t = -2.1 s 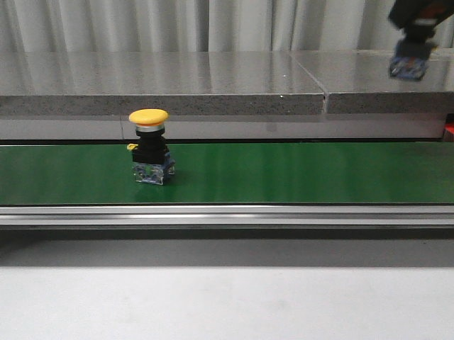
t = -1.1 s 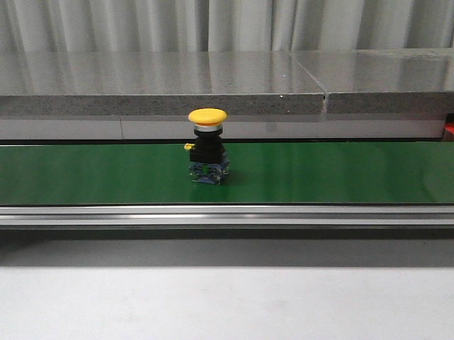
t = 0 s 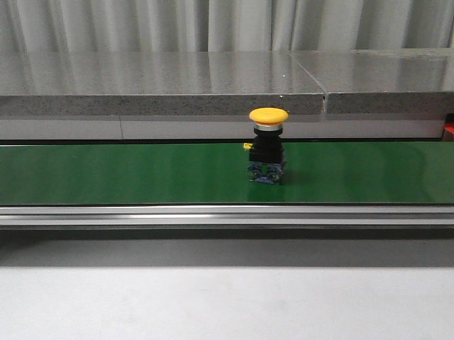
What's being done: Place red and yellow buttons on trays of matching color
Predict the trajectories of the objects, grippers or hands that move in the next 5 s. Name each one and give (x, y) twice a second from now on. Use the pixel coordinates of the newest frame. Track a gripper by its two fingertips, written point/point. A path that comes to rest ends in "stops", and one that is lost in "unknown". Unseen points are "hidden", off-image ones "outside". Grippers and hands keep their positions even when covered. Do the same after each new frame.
yellow push button: (267, 146) (293, 146) (319, 146) (348, 146) (378, 145) (408, 145) hidden hidden hidden hidden hidden
robot's right gripper: outside outside outside outside outside (443, 124)/outside (426, 129)/outside (433, 124)/outside outside outside outside

